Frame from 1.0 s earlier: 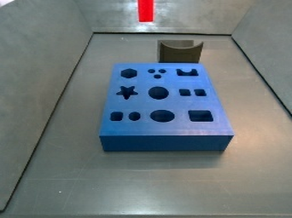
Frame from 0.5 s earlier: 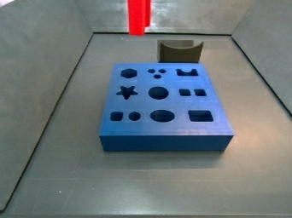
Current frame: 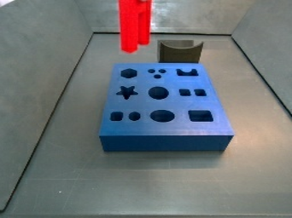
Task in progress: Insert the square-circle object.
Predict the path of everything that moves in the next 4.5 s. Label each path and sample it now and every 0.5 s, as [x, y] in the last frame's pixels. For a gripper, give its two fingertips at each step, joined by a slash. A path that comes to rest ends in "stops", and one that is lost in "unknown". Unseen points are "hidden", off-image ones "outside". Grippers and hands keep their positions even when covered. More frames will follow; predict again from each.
red square-circle peg: [135, 15] [130, 33] [129, 48] [126, 65] [118, 85] [120, 91] [123, 93] [126, 99] [126, 109] [128, 112]
gripper: outside [139, 25]/[123, 17] [132, 45]/[126, 33] [125, 69]/[128, 55] [113, 88]/[118, 74] [116, 93]/[121, 79] [120, 94]/[122, 80] [123, 103]/[126, 89] [122, 113]/[125, 99] [127, 116]/[129, 102]

